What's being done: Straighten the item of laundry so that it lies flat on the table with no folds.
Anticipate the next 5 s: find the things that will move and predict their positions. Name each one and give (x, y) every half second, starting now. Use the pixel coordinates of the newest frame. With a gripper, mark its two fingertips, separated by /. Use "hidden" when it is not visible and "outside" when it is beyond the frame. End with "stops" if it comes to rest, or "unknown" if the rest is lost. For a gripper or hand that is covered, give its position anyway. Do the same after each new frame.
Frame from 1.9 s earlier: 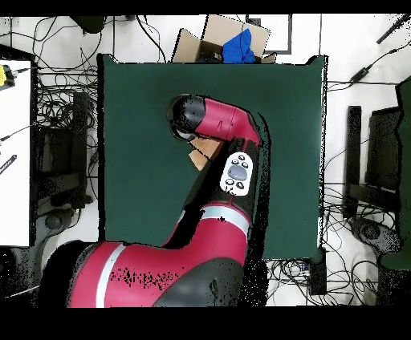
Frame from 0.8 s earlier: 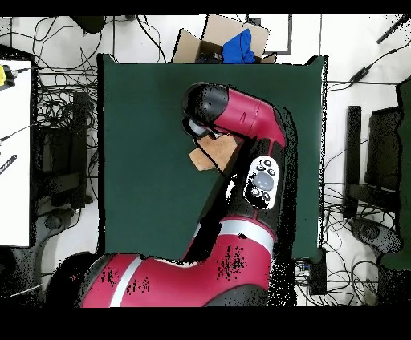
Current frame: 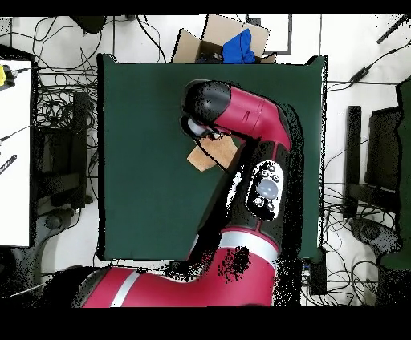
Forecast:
tan towel: (209, 144) (209, 145) (215, 150) (222, 154) (235, 159) (253, 163) (254, 165) (254, 163) (254, 156) (254, 146) (253, 140)
gripper: (211, 128)/(211, 128) (213, 132)/(213, 132) (225, 144)/(225, 144) (238, 159)/(238, 159) (254, 167)/(254, 167) (275, 171)/(275, 171) (271, 173)/(271, 173) (271, 164)/(271, 164) (270, 152)/(270, 152) (270, 141)/(270, 141) (270, 136)/(270, 136)

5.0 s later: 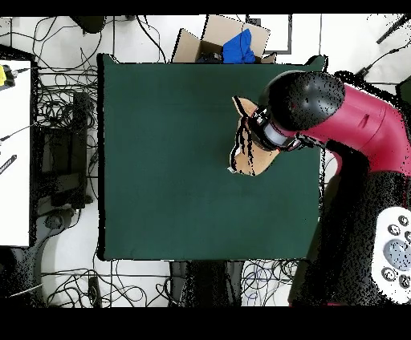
tan towel: (253, 140) (246, 137) (247, 135) (237, 143) (218, 146) (209, 147) (213, 144) (222, 148) (226, 148) stops
gripper: (270, 136)/(270, 136) (273, 131)/(273, 131) (277, 130)/(277, 130) (266, 143)/(266, 143) (242, 146)/(242, 146) (231, 145)/(231, 145) (236, 143)/(236, 143) (238, 142)/(242, 144) (230, 137)/(246, 147) (223, 135)/(240, 145) (220, 134)/(236, 144)

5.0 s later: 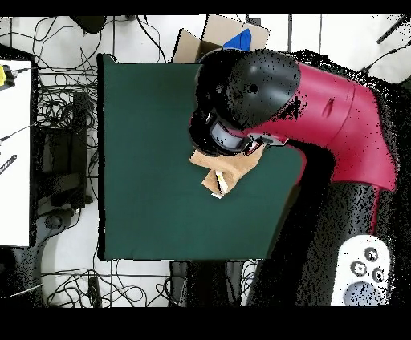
gripper: (220, 134)/(236, 144) (222, 127)/(237, 137) (236, 123)/(249, 132) (243, 135)/(254, 143) (234, 152)/(244, 160) (226, 154)/(236, 160) (221, 149)/(231, 155) (217, 147)/(227, 153) (218, 143)/(228, 149) (218, 142)/(228, 148) (217, 139)/(227, 144)

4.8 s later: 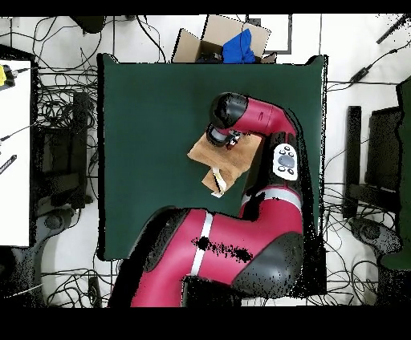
tan towel: (228, 145) (223, 137) (218, 127) (212, 118) (206, 113) stops
gripper: (217, 139)/(227, 145) (211, 127)/(222, 132) (205, 116)/(216, 121) (198, 107)/(208, 112) (189, 100)/(199, 105) (189, 103)/(199, 109) (192, 110)/(203, 117) (198, 99)/(210, 107) (217, 96)/(230, 107) (235, 112)/(246, 124) (236, 119)/(247, 130)

